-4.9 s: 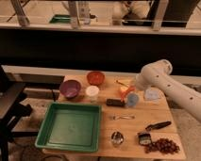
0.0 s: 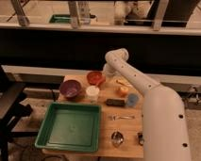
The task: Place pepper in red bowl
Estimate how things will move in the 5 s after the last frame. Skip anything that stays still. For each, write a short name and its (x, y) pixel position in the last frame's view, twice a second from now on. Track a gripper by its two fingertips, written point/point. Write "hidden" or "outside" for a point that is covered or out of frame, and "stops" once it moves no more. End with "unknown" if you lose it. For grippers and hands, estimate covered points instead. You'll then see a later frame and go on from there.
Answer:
red pepper: (101, 81) (100, 81) (99, 79) (94, 78) (93, 77) (93, 78) (95, 79) (96, 80) stops
robot's right gripper: (105, 79)/(104, 78) (105, 80)/(103, 77) (103, 76)/(103, 75) (99, 74)/(98, 73) (96, 72)/(95, 71) (96, 73)/(95, 71) (97, 77)/(90, 67) (97, 78)/(87, 64) (97, 78)/(87, 64) (97, 77)/(87, 63) (98, 76)/(88, 61)

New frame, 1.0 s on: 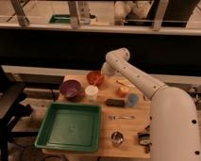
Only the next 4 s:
red pepper: (99, 79) (94, 78) (93, 77) (93, 78) (95, 79) (96, 80) stops
robot's right gripper: (103, 76)/(103, 75) (99, 74)/(98, 73) (96, 72)/(95, 71) (96, 73)/(95, 71) (97, 77)/(90, 67) (97, 78)/(87, 64) (97, 78)/(87, 64) (97, 77)/(87, 63) (98, 76)/(88, 61)

